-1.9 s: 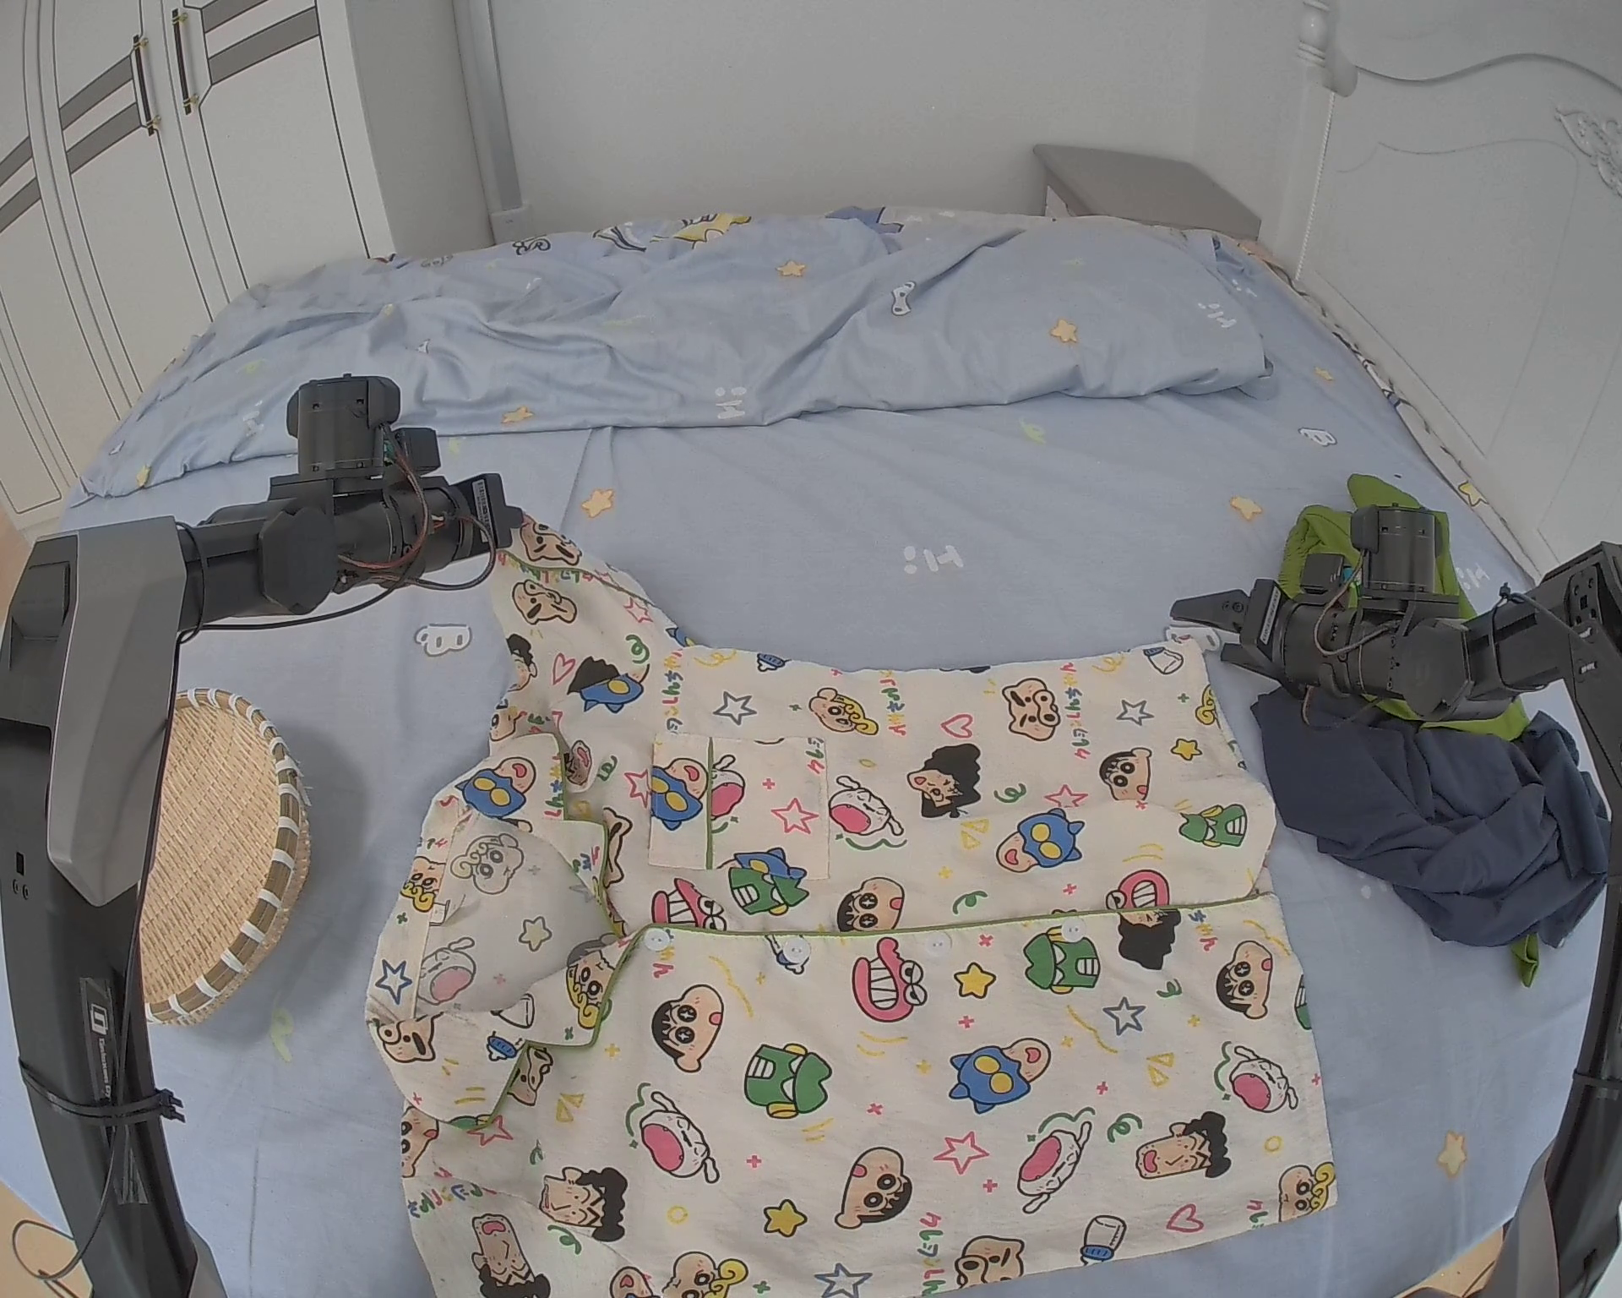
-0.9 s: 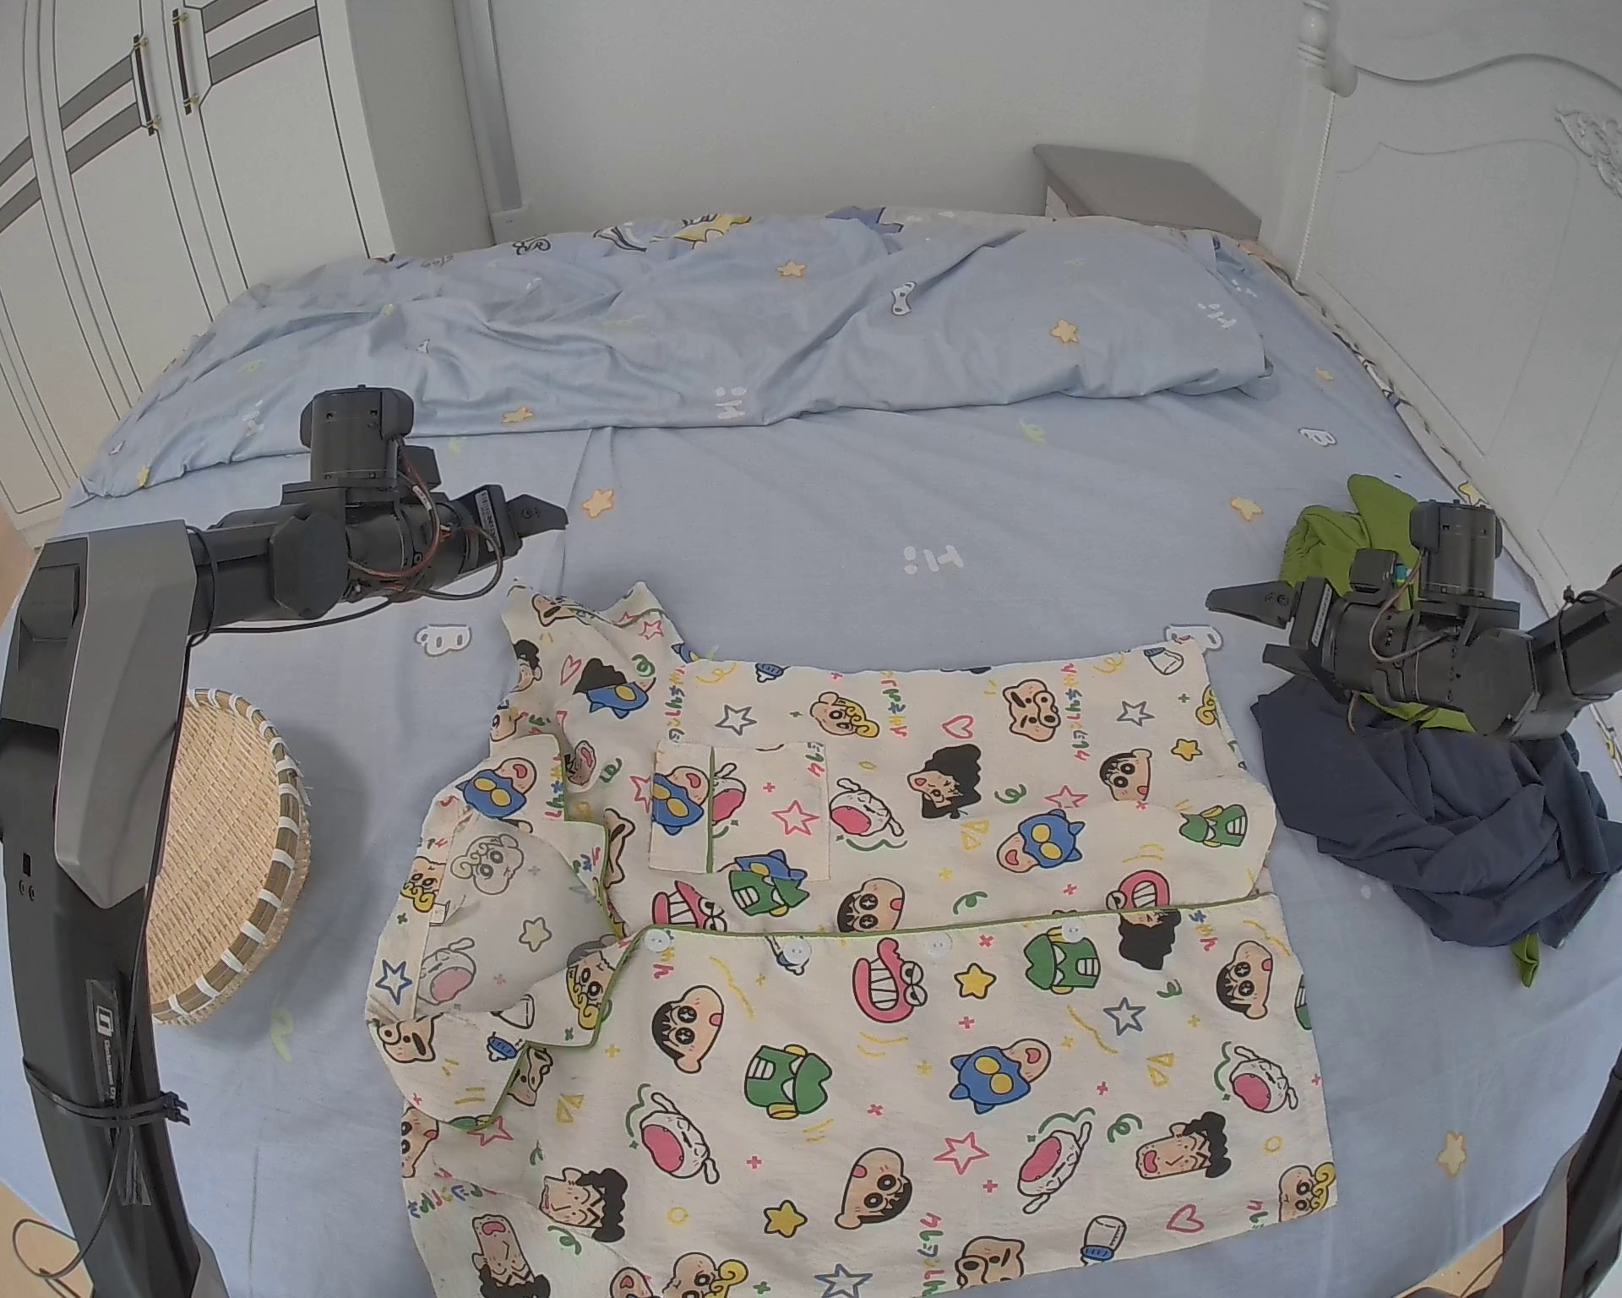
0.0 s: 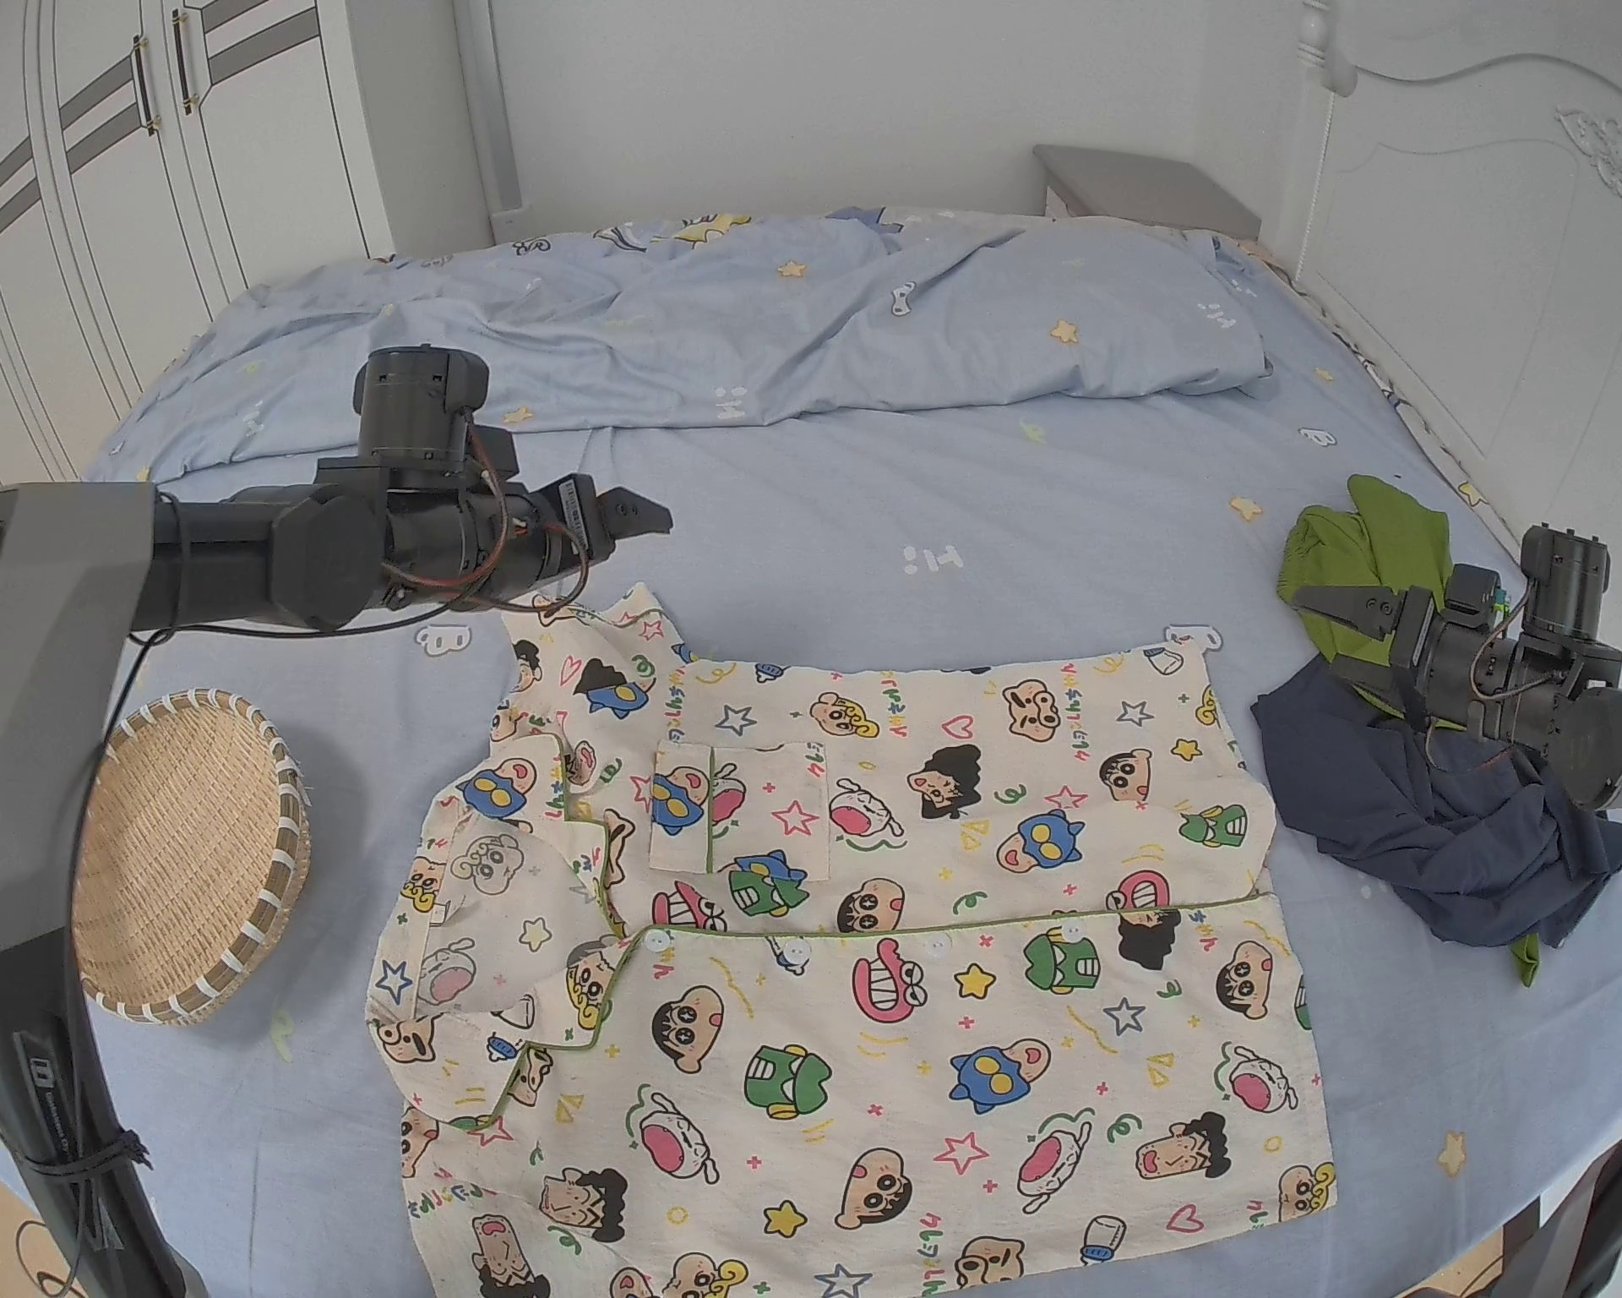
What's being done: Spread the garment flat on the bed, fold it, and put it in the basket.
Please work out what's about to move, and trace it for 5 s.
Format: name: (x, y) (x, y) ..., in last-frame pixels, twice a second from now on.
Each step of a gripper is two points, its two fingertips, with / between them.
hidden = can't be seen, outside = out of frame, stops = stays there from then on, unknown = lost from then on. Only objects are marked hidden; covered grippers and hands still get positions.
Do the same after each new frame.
robot's left gripper: (551, 563)/(657, 520) (369, 708)/(448, 671) (349, 723)/(410, 706) (390, 742)/(449, 728) (395, 729)/(458, 721) (409, 752)/(471, 747) (425, 783)/(487, 782) (459, 784)/(463, 784) (416, 807)/(421, 806) (418, 808)/(422, 808) (384, 785)/(450, 782)
robot's right gripper: (1289, 604)/(1326, 668) (1297, 704)/(1331, 765) (1311, 732)/(1341, 787) (1321, 727)/(1349, 781) stops

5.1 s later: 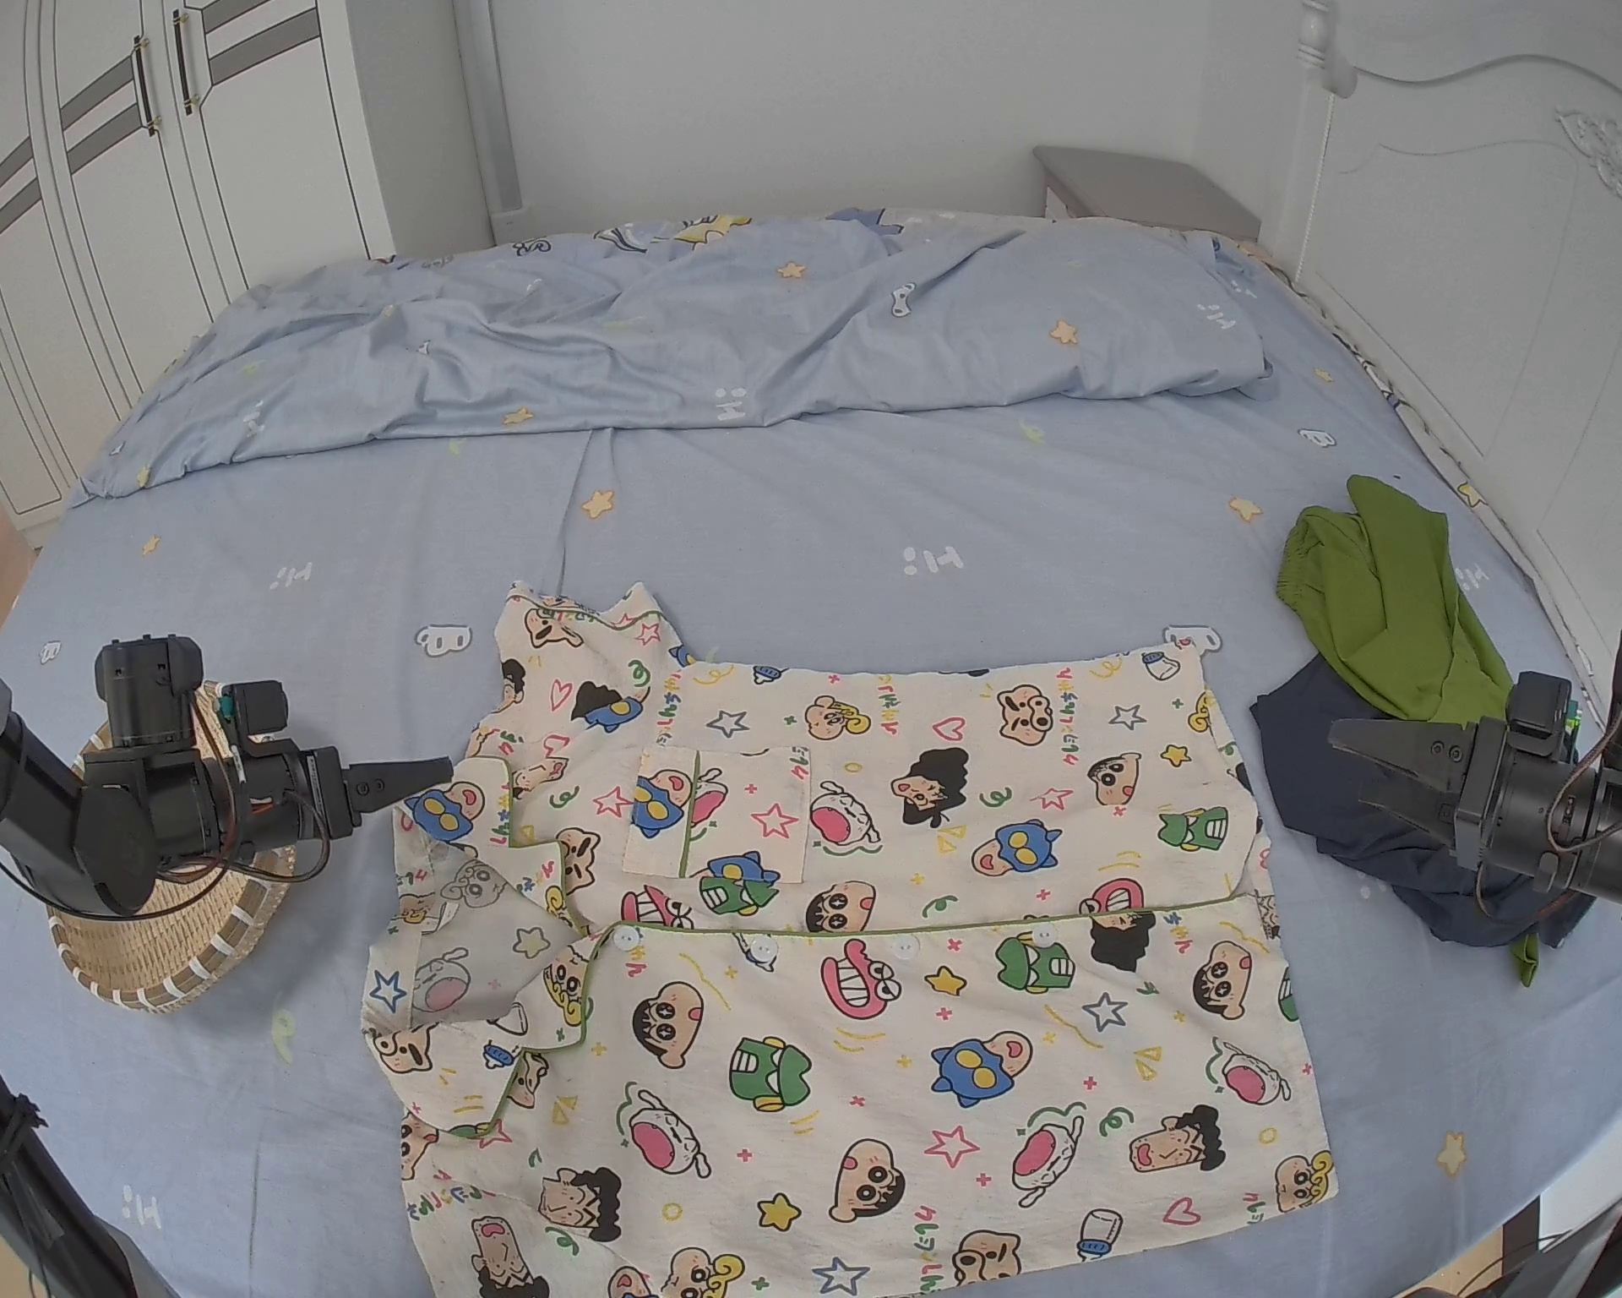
cream cartoon-print shirt: (829, 958) (829, 958) (829, 958) (826, 951) (816, 880) stops
robot's left gripper: (371, 765)/(439, 762) (339, 752)/(405, 722) (338, 976)/(406, 956) (344, 1044)/(414, 1034) (356, 1050)/(426, 1044) (400, 1040)/(460, 1048) (384, 1095)/(432, 1131) (404, 1112)/(451, 1135) (438, 1131)/(483, 1149) (466, 1131)/(510, 1153) (474, 1131)/(476, 1132)
robot's right gripper: (1325, 740)/(1353, 790) (1317, 910)/(1348, 939) (1320, 1045)/(1348, 1055) (1327, 1058)/(1353, 1064) (1326, 1061)/(1352, 1068) stops

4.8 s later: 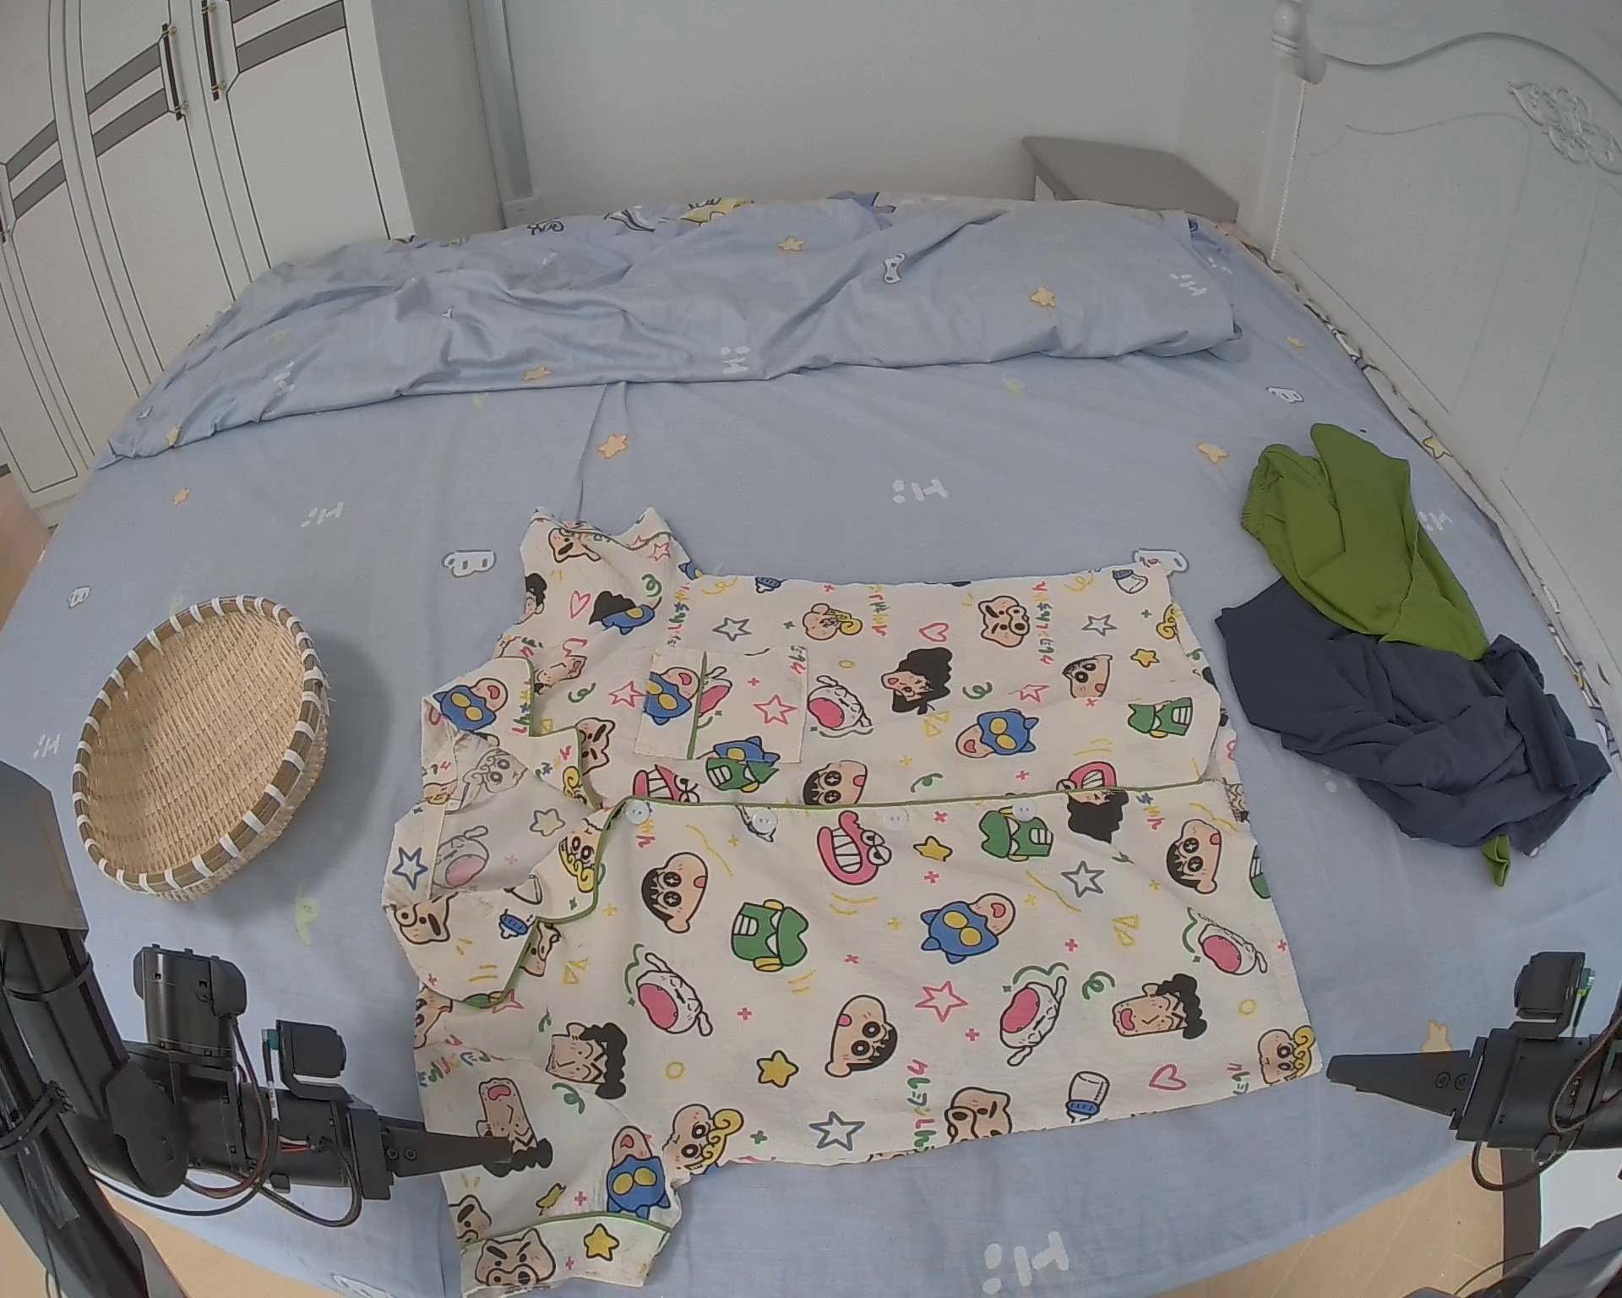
cream cartoon-print shirt: (814, 870) (808, 872) (808, 872) (808, 872) (808, 872) (808, 872) (808, 872) (808, 872) (808, 872) (808, 852) (812, 814)
robot's left gripper: (477, 1134)/(499, 1146) (447, 1113)/(450, 1114) (447, 1115)/(450, 1116) (448, 1114)/(451, 1115) (448, 1115)/(451, 1115) (449, 1116)/(451, 1116) (448, 1116)/(451, 1116) (448, 1115)/(450, 1116) (447, 1114)/(450, 1115) (443, 1045)/(445, 1044) (450, 884)/(451, 882)
robot's right gripper: (1322, 1071)/(1350, 1079) (1311, 1076)/(1341, 1088) (1293, 1096)/(1321, 1110) (1286, 1088)/(1309, 1104) (1275, 1075)/(1295, 1090) (1270, 1075)/(1288, 1091) (1269, 1047)/(1286, 1065) (1275, 1069)/(1276, 1070) (1277, 1073)/(1278, 1074) (1284, 1024)/(1285, 1026) (1290, 889)/(1290, 891)

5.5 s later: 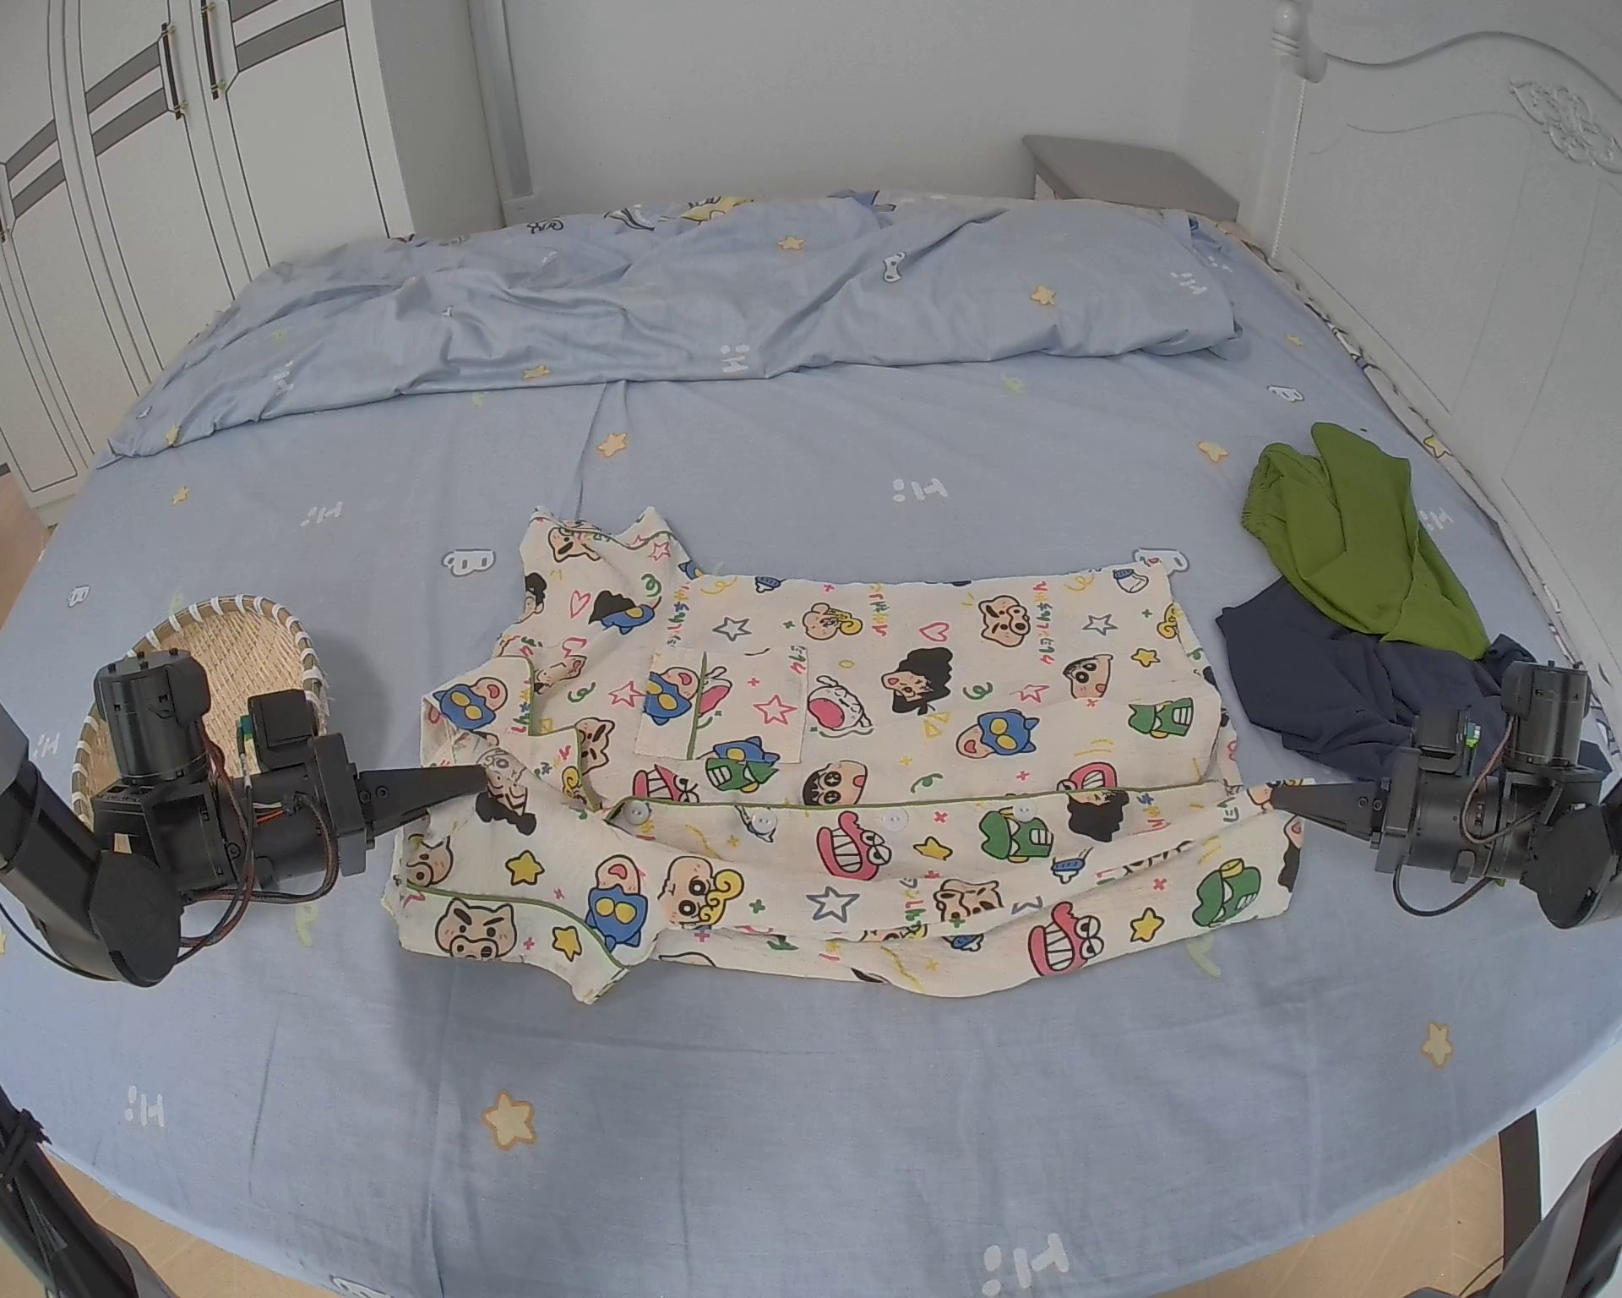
robot's left gripper: (472, 774)/(473, 771) (475, 765)/(477, 762) (481, 748)/(483, 745) (482, 754)/(483, 751) (484, 757)/(489, 750) (466, 773)/(498, 723) (384, 693)/(412, 629) (496, 648)/(541, 581) (723, 754)/(821, 686) (784, 841)/(896, 800) (750, 823)/(853, 778)
robot's right gripper: (1267, 799)/(1267, 802) (1244, 777)/(1245, 780) (1233, 779)/(1235, 782) (1227, 770)/(1228, 772) (1218, 780)/(1219, 782) (1205, 759)/(1230, 797) (1227, 727)/(1250, 768) (1250, 681)/(1270, 726) (1250, 646)/(1270, 688) stops

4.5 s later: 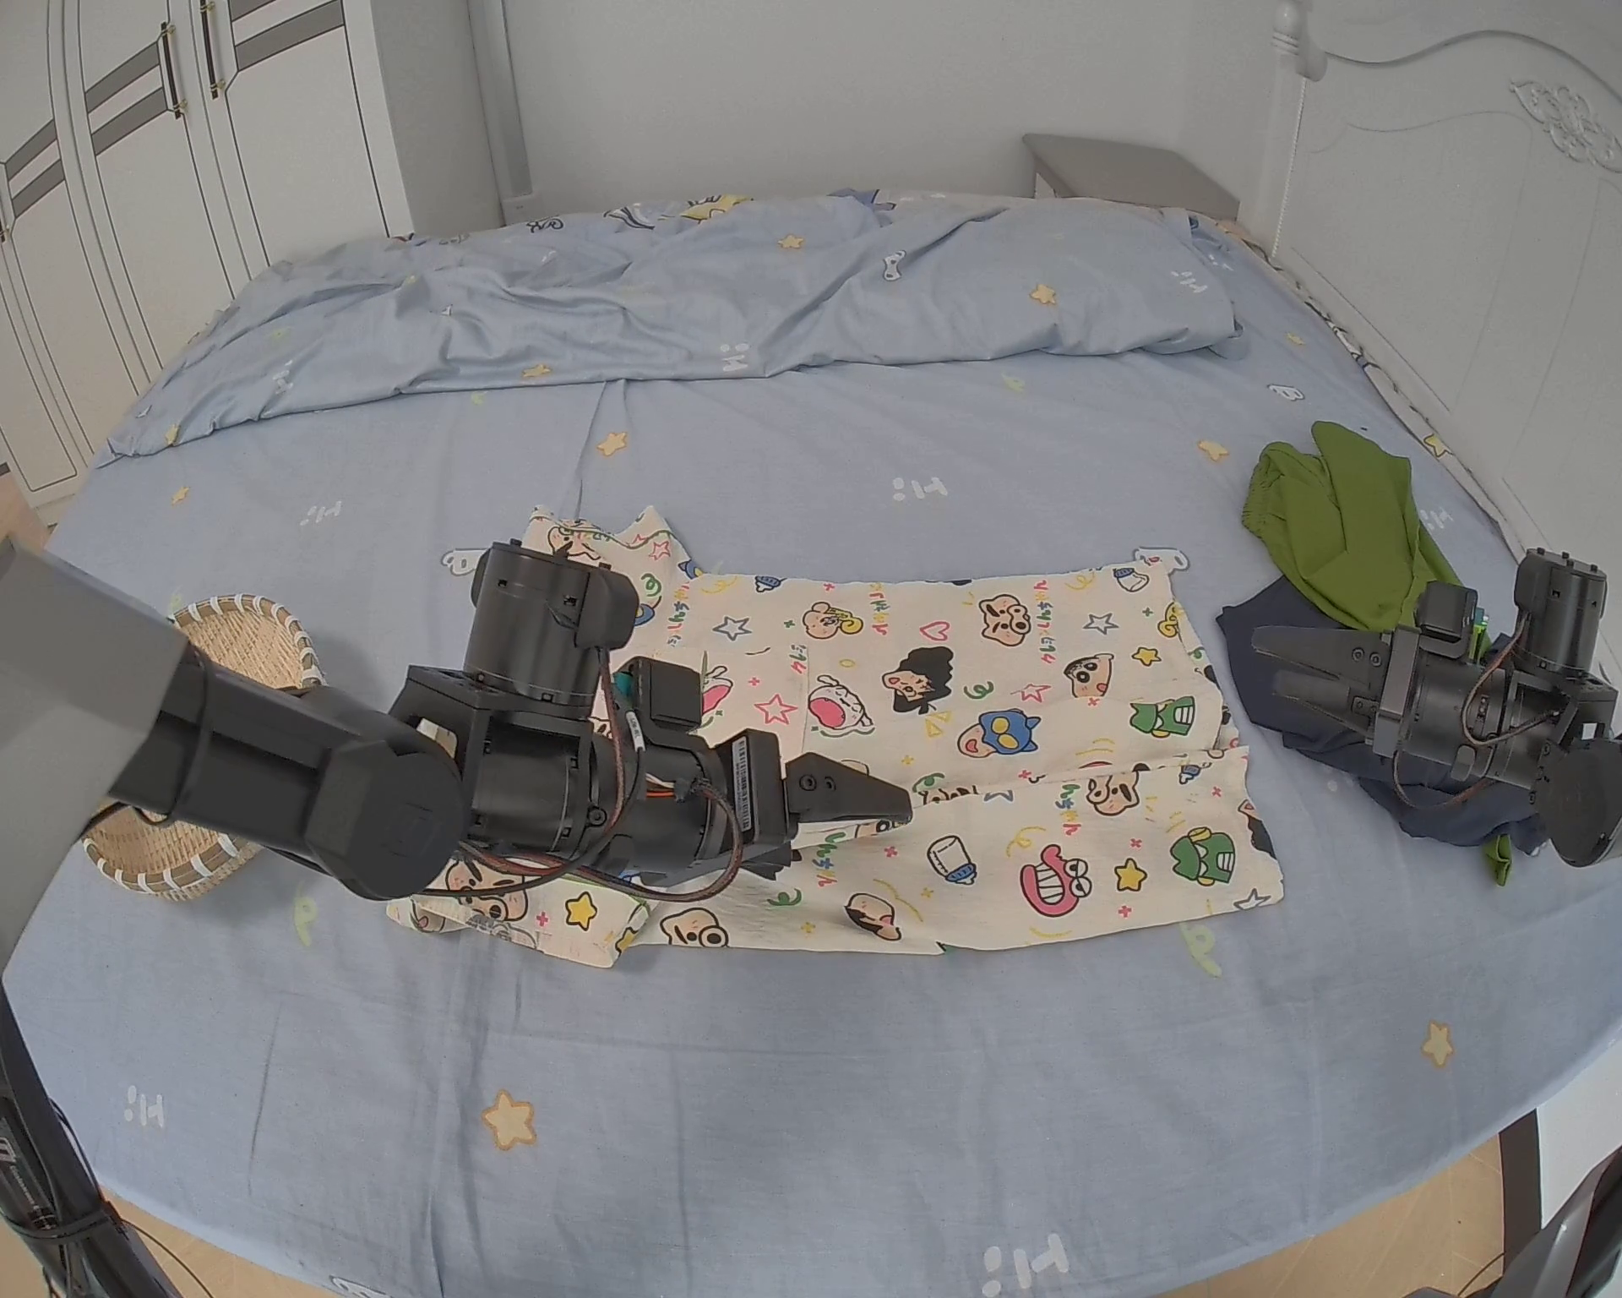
robot's left gripper: (784, 841)/(896, 800) (750, 823)/(853, 778) (747, 832)/(851, 786) (757, 848)/(863, 807) (749, 848)/(859, 812) (751, 786)/(860, 753) (756, 778)/(865, 739) (697, 778)/(793, 715) (480, 921)/(537, 853) (423, 953)/(479, 880) (439, 909)/(480, 833)
robot's right gripper: (1249, 644)/(1269, 685) (1249, 644)/(1268, 685) (1248, 645)/(1267, 686) (1243, 647)/(1262, 688) (1242, 647)/(1262, 688) (1240, 650)/(1259, 690) (1238, 652)/(1257, 692) (1254, 649)/(1271, 691) (1284, 684)/(1293, 729) (1295, 688)/(1303, 732) (1298, 686)/(1306, 730)

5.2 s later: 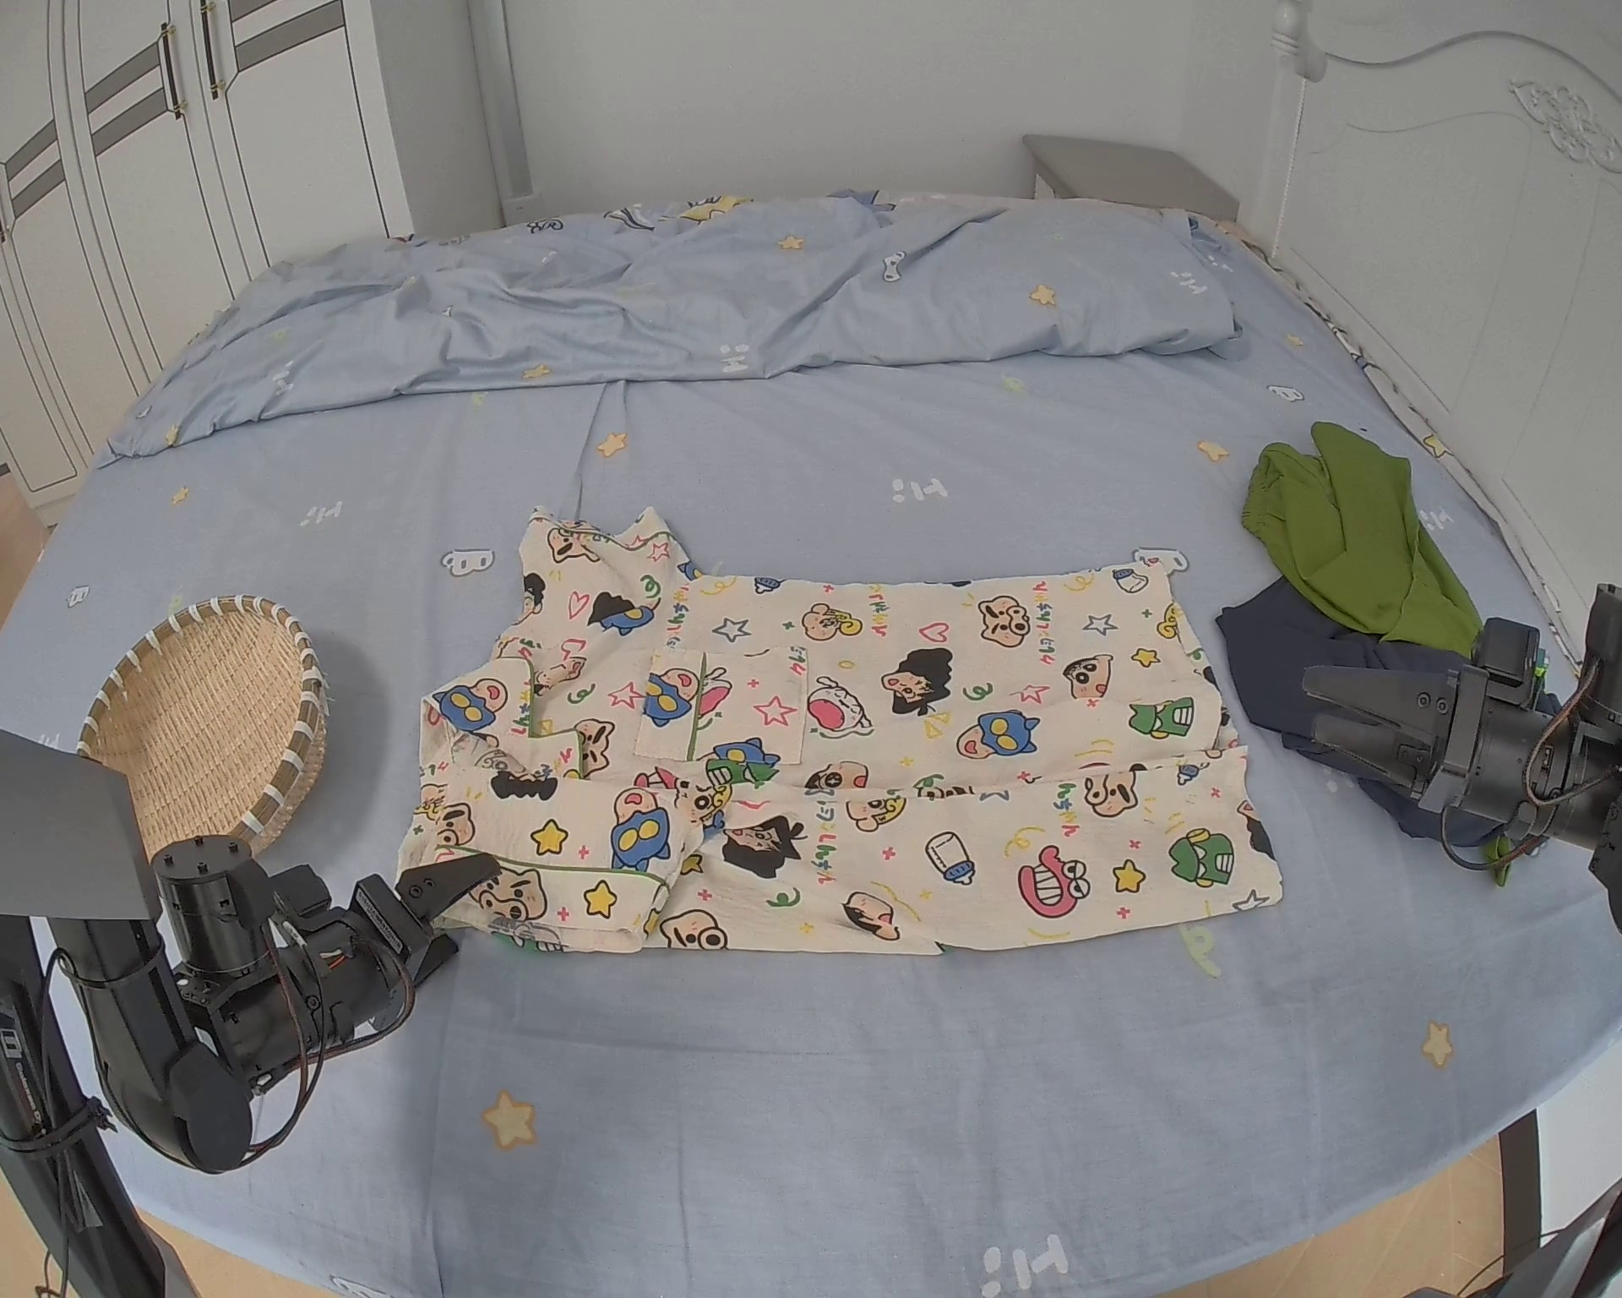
robot's left gripper: (443, 946)/(485, 870) (436, 937)/(479, 860) (435, 919)/(478, 841) (455, 874)/(460, 865) (465, 851)/(470, 841) (474, 850)/(480, 840) stops
robot's right gripper: (1298, 685)/(1306, 730) (1299, 684)/(1307, 729) (1300, 683)/(1307, 728) (1303, 684)/(1310, 731) (1299, 787)/(1321, 843) (1245, 883)/(1279, 924) (1231, 865)/(1256, 911) (1226, 861)/(1249, 916) (1250, 842)/(1271, 899) (1226, 837)/(1243, 894) (1225, 846)/(1236, 907)

